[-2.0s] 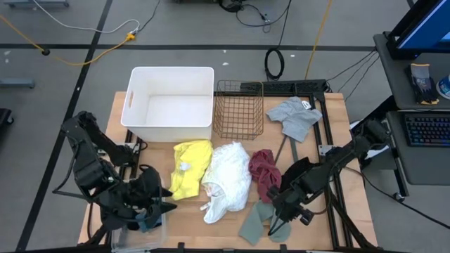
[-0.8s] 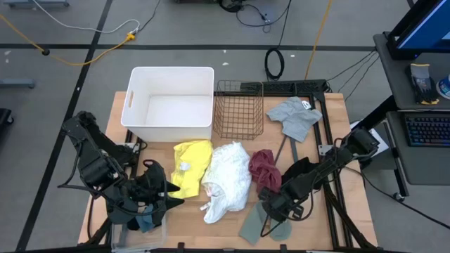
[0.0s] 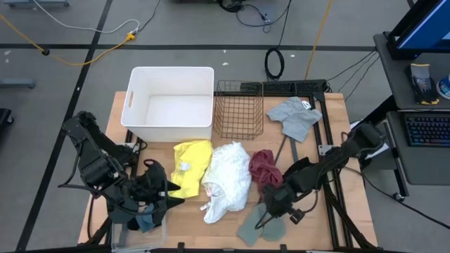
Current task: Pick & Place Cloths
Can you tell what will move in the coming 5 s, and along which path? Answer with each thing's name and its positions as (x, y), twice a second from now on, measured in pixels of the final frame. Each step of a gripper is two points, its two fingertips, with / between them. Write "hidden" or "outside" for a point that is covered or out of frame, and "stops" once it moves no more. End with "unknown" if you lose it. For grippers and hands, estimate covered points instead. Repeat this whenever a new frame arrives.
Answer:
gray-green socks: (262, 222) (261, 215) (249, 198) (238, 181) (240, 178) (241, 176) (239, 172) (236, 167) (227, 164) (205, 168) (177, 175)
robot's left gripper: (182, 188)/(186, 200) (191, 184)/(194, 198) (205, 173)/(207, 188) (229, 180)/(229, 196) (245, 179)/(246, 194) (248, 174)/(250, 187) (247, 177)/(248, 178) (241, 172)/(241, 172) (235, 168)/(235, 168) (214, 172)/(214, 172) (187, 181)/(187, 181)
robot's right gripper: (276, 213)/(275, 212) (267, 207)/(267, 207) (258, 190)/(258, 190) (249, 171)/(249, 171) (242, 172)/(242, 172) (242, 172)/(242, 172) (243, 176)/(243, 176) (250, 187)/(247, 183) (254, 192)/(250, 186) stops

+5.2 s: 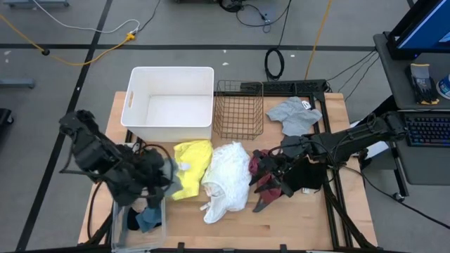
gray-green socks: (166, 179) (147, 192) (141, 205) (143, 207) (142, 208) stops
robot's left gripper: (174, 181)/(174, 181) (148, 197)/(148, 197) (138, 216)/(138, 216) (143, 218)/(143, 218) (143, 214)/(144, 214) (140, 212)/(147, 216) (124, 216)/(137, 227) (153, 193)/(165, 202) (168, 167)/(175, 180) (170, 163)/(178, 175) (171, 160)/(180, 172)
robot's right gripper: (254, 192)/(250, 185) (254, 191)/(249, 185) (254, 192)/(250, 185) (255, 192)/(251, 186) (257, 192)/(253, 186) (257, 192)/(253, 186) (257, 192)/(253, 186) (252, 182)/(249, 175) (261, 153)/(262, 147) (274, 134)/(277, 129) (283, 121)/(287, 116)

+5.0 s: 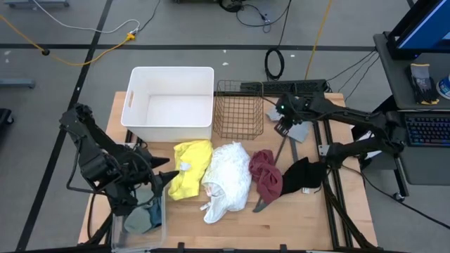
light gray underwear: (295, 117) (295, 117) (295, 118) (294, 118) (294, 119) (294, 118) (292, 117) (291, 109) (288, 99) (276, 110) (254, 135)
robot's left gripper: (171, 160)/(180, 172) (172, 160)/(180, 172) (172, 160)/(180, 172) (172, 161)/(180, 172) (172, 161)/(180, 172) (172, 161)/(180, 172) (172, 159)/(181, 169) (175, 151)/(186, 159) (190, 146)/(199, 159) (204, 131)/(214, 150) (223, 133)/(233, 154)
robot's right gripper: (283, 121)/(286, 117) (285, 120)/(289, 116) (283, 121)/(287, 117) (282, 124)/(285, 120) (282, 127)/(286, 124) (284, 126)/(284, 126) (286, 116)/(286, 115) (296, 102)/(296, 102) (304, 78)/(304, 78) (288, 92)/(288, 92) (261, 119)/(261, 119)

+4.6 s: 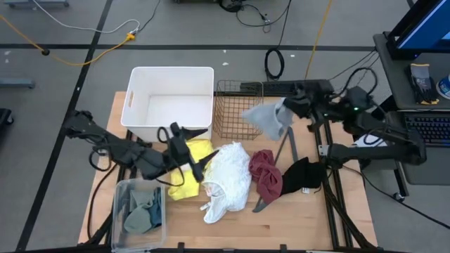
light gray underwear: (271, 117) (248, 142) (242, 155) (245, 162) (247, 166) (245, 175) (243, 168) (240, 139) (237, 103) (242, 93) (255, 98)
robot's left gripper: (209, 129)/(220, 149) (225, 132)/(234, 153) (234, 137)/(240, 159) (250, 149)/(254, 169) (253, 169)/(253, 170) (251, 178)/(251, 178) (246, 172)/(246, 172) (244, 141)/(244, 141) (242, 99)/(242, 99) (246, 91)/(246, 91) (256, 94)/(256, 94)
robot's right gripper: (281, 99)/(281, 99) (256, 124)/(256, 124) (244, 141)/(244, 141) (243, 149)/(243, 149) (243, 150)/(242, 149) (251, 167)/(247, 164) (268, 190)/(264, 189) (280, 200)/(277, 198) (284, 181)/(283, 177) (286, 176)/(285, 172) (286, 176)/(285, 173)

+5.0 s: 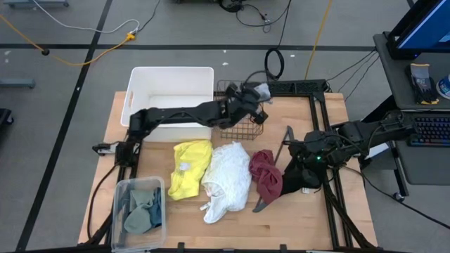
light gray underwear: (255, 98) (250, 107) (243, 114) (240, 117) stops
robot's left gripper: (256, 94)/(256, 94) (248, 102)/(248, 102) (244, 105)/(244, 105) (244, 109)/(245, 109) (243, 112)/(243, 112) (240, 111)/(246, 115) (243, 105)/(250, 112) (242, 117)/(249, 128) (238, 144)/(241, 158) (236, 153)/(240, 165) (255, 150)/(258, 162)
robot's right gripper: (286, 176)/(285, 173) (287, 176)/(286, 173) (287, 176)/(286, 173) (287, 176)/(286, 173) (287, 176)/(286, 173) (287, 176)/(286, 173) (287, 176)/(286, 173) (279, 176)/(278, 172) (273, 181)/(271, 171) (280, 188)/(279, 178) (294, 198)/(293, 188)

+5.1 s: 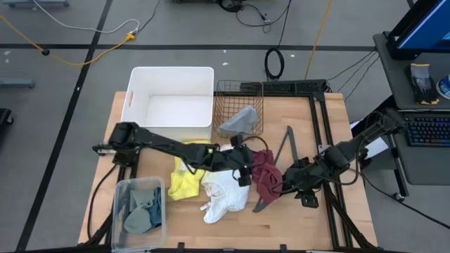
maroon cloth: (266, 174) (266, 174) (266, 175) (266, 175) (261, 170) (253, 167) (247, 168) (240, 169) (239, 167) (238, 166) (237, 164)
robot's left gripper: (257, 153)/(260, 164) (259, 160)/(261, 170) (257, 163)/(258, 173) (257, 167)/(258, 171) (263, 165)/(263, 165) (252, 141)/(252, 141) (245, 143)/(245, 143) (244, 152)/(244, 152) (245, 155)/(245, 155) (246, 155)/(246, 155) (246, 144)/(246, 150)
robot's right gripper: (295, 198)/(294, 189) (296, 199)/(295, 189) (296, 199)/(295, 189) (296, 199)/(294, 189) (293, 199)/(291, 189) (275, 190)/(273, 179) (263, 173)/(262, 159) (257, 174)/(254, 155) (239, 168)/(239, 148) (236, 159)/(236, 151) (237, 153)/(237, 153)

